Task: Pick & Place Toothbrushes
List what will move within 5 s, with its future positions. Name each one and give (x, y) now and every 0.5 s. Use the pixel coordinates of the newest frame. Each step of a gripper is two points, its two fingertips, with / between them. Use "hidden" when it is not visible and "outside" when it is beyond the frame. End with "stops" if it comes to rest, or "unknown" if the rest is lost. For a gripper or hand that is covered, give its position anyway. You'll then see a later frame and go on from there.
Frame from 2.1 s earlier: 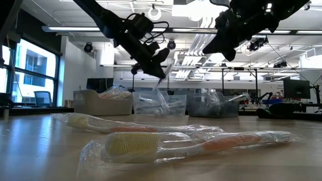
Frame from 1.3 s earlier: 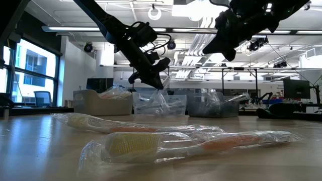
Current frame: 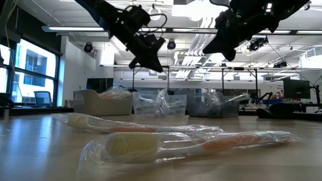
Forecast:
robot's left gripper: (161, 72)/(162, 72) (149, 63)/(149, 63) (147, 53)/(147, 53) (147, 44)/(147, 44) (133, 36)/(129, 32) (119, 62)/(110, 53) (115, 92)/(105, 86) (107, 120)/(92, 116) (108, 133)/(96, 133) (107, 133)/(103, 133) (98, 133)/(98, 133)
robot's right gripper: (203, 52)/(203, 52) (203, 52)/(203, 52) (203, 52)/(203, 52) (203, 52)/(203, 52) (208, 59)/(208, 59) stops

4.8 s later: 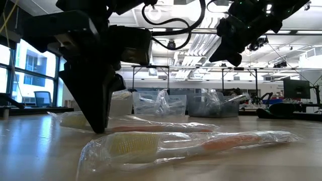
wrapped orange toothbrush: (132, 125) (128, 125) (156, 92) (148, 71) (126, 68) (101, 68) (103, 85) (106, 88) (109, 91) stops
robot's left gripper: (101, 134)/(100, 134) (97, 132)/(97, 132) (136, 95)/(136, 95) (132, 71)/(132, 71) (116, 49)/(116, 49) (98, 72)/(98, 72) (97, 86)/(97, 86) (95, 91)/(95, 91) (94, 91)/(97, 91) (106, 70)/(111, 69) (121, 54)/(121, 54)
robot's right gripper: (210, 61)/(210, 61) (211, 62)/(211, 62) (214, 65)/(214, 65) (219, 69)/(219, 69) (218, 69)/(218, 69) (214, 65)/(214, 65) (208, 60)/(208, 60) (207, 60)/(207, 60) (207, 59)/(207, 60) (206, 39)/(206, 40) (220, 27)/(220, 27)

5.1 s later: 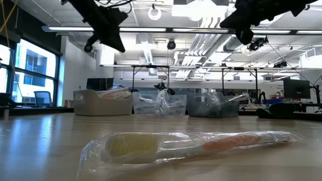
wrapped pale blue toothbrush: hidden hidden hidden hidden hidden hidden hidden hidden hidden (13, 113) (58, 85)
robot's left gripper: (124, 52)/(124, 52) (106, 48)/(106, 48) (83, 29)/(83, 29) (65, 50)/(65, 50) (18, 58)/(18, 58) outside outside outside outside outside (72, 89)/(71, 88)
robot's right gripper: (220, 25)/(220, 26) (220, 24)/(220, 24) (217, 33)/(217, 34) (213, 44)/(213, 44) (213, 45)/(213, 45) (213, 45)/(213, 45) (213, 45)/(213, 45) (213, 45)/(213, 45) (213, 45)/(213, 45) (213, 44)/(213, 44) (214, 40)/(214, 41)

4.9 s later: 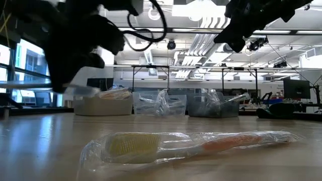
wrapped pale blue toothbrush: (44, 88) (114, 71) (155, 55) (157, 77) (158, 92) (159, 98) stops
robot's left gripper: (57, 93)/(56, 93) (125, 72)/(125, 72) (162, 48)/(162, 48) (165, 69)/(165, 69) (164, 86)/(165, 85) (160, 87)/(168, 82) (166, 66)/(169, 64) (158, 49)/(158, 49) (153, 26)/(153, 26) (150, 18)/(150, 18) (150, 15)/(150, 15)
robot's right gripper: (214, 41)/(214, 41) (215, 39)/(215, 40) (213, 44)/(213, 44) (213, 46)/(213, 46) (213, 47)/(213, 47) (214, 46)/(214, 46) (223, 31)/(223, 31) (232, 31)/(232, 31) (228, 33)/(228, 33) (229, 24)/(229, 24) (246, 59)/(246, 59)

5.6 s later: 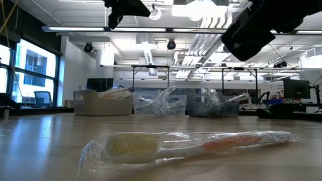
wrapped orange toothbrush: (188, 147) (187, 147) (186, 146) (185, 133) (184, 73) hidden hidden (174, 1) (171, 3) (170, 4) (169, 8)
robot's left gripper: (150, 15)/(150, 15) (150, 16)/(150, 16) (150, 16)/(150, 16) (150, 16)/(150, 16) (144, 2)/(144, 2) outside (136, 1)/(136, 1) (151, 2)/(151, 2) (156, 4)/(157, 3) (160, 8)/outside (164, 4)/outside
robot's right gripper: (243, 32)/(237, 39) (256, 46)/(231, 60) (289, 139)/(255, 139) (261, 142)/(252, 141) (254, 106)/(252, 107) (209, 3)/(208, 4) outside (188, 8)/(188, 9) (181, 15)/(181, 16) (181, 16)/(181, 16) (181, 21)/(181, 22)

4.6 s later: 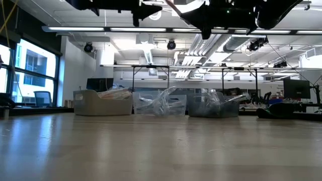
wrapped orange toothbrush: (170, 4) (168, 9) (167, 11) (167, 10) (166, 11) (138, 34) (127, 53) (121, 71) (115, 88) (114, 92) (114, 92)
robot's left gripper: (162, 8)/outside (165, 6)/outside (170, 8)/outside (170, 2)/(170, 2) (169, 3)/(169, 3) (143, 26)/(144, 26) (115, 57)/(115, 57) (112, 75)/(112, 75) (111, 79)/(115, 79) (122, 67)/(130, 66) (131, 62)/(135, 60)
robot's right gripper: (181, 16)/(181, 17) (181, 22)/(181, 22) (181, 24)/(181, 25) (181, 24)/(181, 25) (182, 16)/(182, 25) (195, 35)/(199, 45) (196, 36)/(200, 45) (196, 37)/(200, 45) (196, 37)/(200, 45) (205, 31)/(207, 40) (218, 16)/(219, 34)

